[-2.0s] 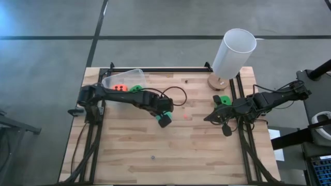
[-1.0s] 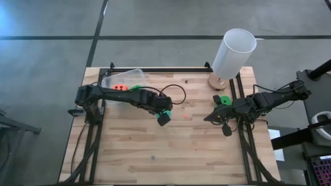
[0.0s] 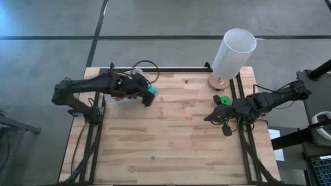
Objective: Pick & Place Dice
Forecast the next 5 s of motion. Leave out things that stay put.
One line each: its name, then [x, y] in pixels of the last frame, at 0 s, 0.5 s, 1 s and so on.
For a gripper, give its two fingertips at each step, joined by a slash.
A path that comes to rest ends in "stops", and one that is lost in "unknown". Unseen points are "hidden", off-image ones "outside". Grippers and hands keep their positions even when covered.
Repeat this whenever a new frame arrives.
teal die: [149, 92] [136, 88] [133, 87] [133, 87] [133, 87] [133, 87] [133, 87] [133, 89] [133, 90] [133, 91] [134, 93]
robot's left gripper: [140, 88]/[150, 94] [126, 83]/[138, 87] [127, 85]/[139, 86] [126, 86]/[140, 86] [126, 86]/[140, 87] [127, 87]/[140, 87] [127, 87]/[140, 87] [128, 91]/[141, 91] [129, 90]/[142, 90] [129, 91]/[142, 91] [129, 96]/[143, 96]

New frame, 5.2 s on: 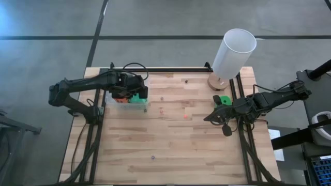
teal die: [134, 94] [133, 92] [132, 91] [133, 92] [133, 92] [131, 88] [131, 87] [132, 87] stops
robot's left gripper: [129, 96]/[143, 95] [128, 92]/[141, 92] [128, 92]/[141, 92] [127, 94]/[140, 94] [128, 92]/[142, 92] [126, 82]/[140, 84] [122, 82]/[136, 85] [124, 87]/[137, 90] [127, 92]/[140, 95] [129, 95]/[143, 97] [128, 95]/[141, 96]

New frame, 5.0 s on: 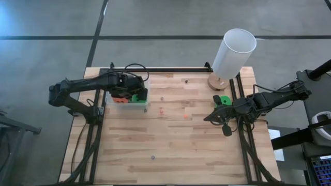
green die: [223, 103] [223, 103] [223, 103] [223, 103] [223, 103] [223, 103] [223, 103] [223, 103] [223, 103] [220, 104] [213, 106]
robot's left gripper: [128, 95]/[141, 96] [127, 89]/[140, 91] [128, 90]/[139, 96] [134, 102]/[142, 112] [138, 104]/[146, 114] stops
robot's right gripper: [204, 120]/[204, 120] [204, 120]/[204, 120] [204, 120]/[204, 120] [204, 120]/[204, 120] [207, 118]/[207, 118] [221, 103]/[221, 103] [227, 95]/[227, 95] [230, 96]/[230, 96] [231, 98]/[231, 98] [227, 99]/[227, 99] [218, 100]/[218, 100]

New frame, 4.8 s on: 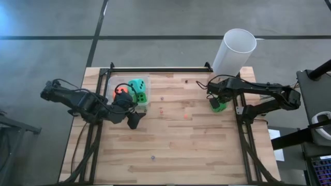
green die: [218, 104] [205, 107] [201, 110] [191, 114] [181, 119] [172, 124] [165, 127] [163, 128] stops
robot's left gripper: [138, 104]/[146, 114] [138, 105]/[146, 114] [139, 105]/[146, 114] [138, 105]/[146, 114] [139, 105]/[146, 114] [139, 104]/[146, 114] [139, 104]/[146, 114] [139, 104]/[146, 114] [140, 104]/[147, 114] [145, 106]/[152, 116] [152, 110]/[158, 122]
robot's right gripper: [223, 100]/[223, 100] [210, 102]/[210, 102] [207, 104]/[207, 104] [208, 103]/[208, 103] [192, 109]/[192, 109] [174, 119]/[174, 119] [167, 118]/[167, 118] [178, 111]/[178, 111] [196, 113]/[196, 113] [206, 113]/[206, 113] [206, 113]/[206, 113]

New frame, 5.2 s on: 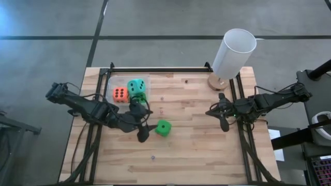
robot's left gripper: [153, 113]/[158, 126] [154, 113]/[157, 128] [154, 113]/[157, 128] [154, 116]/[156, 130] [159, 125]/[158, 139] [162, 127]/[160, 141] [165, 128]/[162, 141] [165, 124]/[163, 136] [164, 122]/[163, 134] [165, 119]/[162, 133] [165, 119]/[162, 133]

